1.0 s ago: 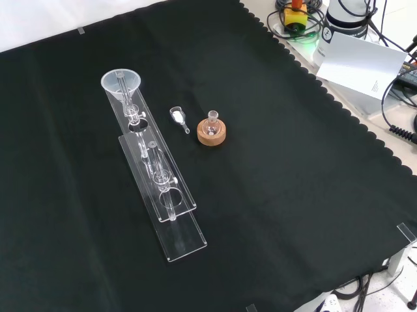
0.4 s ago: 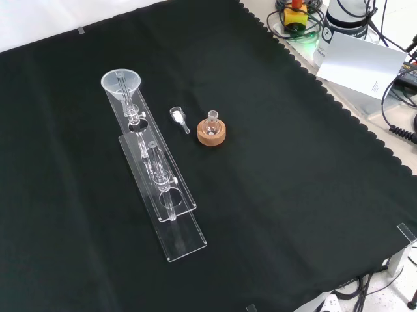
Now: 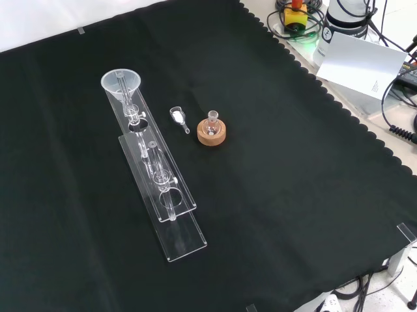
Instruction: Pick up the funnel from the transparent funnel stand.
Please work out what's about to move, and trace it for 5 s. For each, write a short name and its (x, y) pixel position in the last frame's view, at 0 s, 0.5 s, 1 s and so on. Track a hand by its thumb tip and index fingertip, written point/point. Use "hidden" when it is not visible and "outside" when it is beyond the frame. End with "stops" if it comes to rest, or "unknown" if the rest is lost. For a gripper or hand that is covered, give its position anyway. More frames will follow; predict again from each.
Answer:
five-fingered robot hand: outside outside outside outside (148, 36)/(91, 21) (151, 54)/(90, 43) (152, 67)/(88, 60) (152, 73)/(87, 67) (152, 79)/(87, 73) (152, 84)/(86, 80) (151, 88)/(86, 85)

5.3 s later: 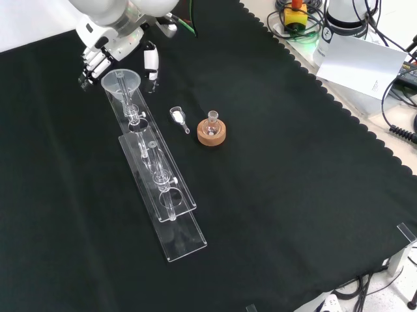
translucent plastic funnel: (122, 86) (122, 86) (121, 86) (121, 86) (121, 86) (121, 86) (123, 86) (119, 79) (115, 63) (121, 34) (145, 15)
five-fingered robot hand: (150, 90)/(85, 88) (150, 90)/(86, 90) (148, 87)/(85, 86) (148, 87)/(86, 88) (147, 88)/(88, 90) (148, 88)/(89, 92) (148, 86)/(91, 90) (145, 81)/(87, 82) (142, 67)/(82, 64) (146, 39)/(85, 32) (170, 21)/(115, 14)

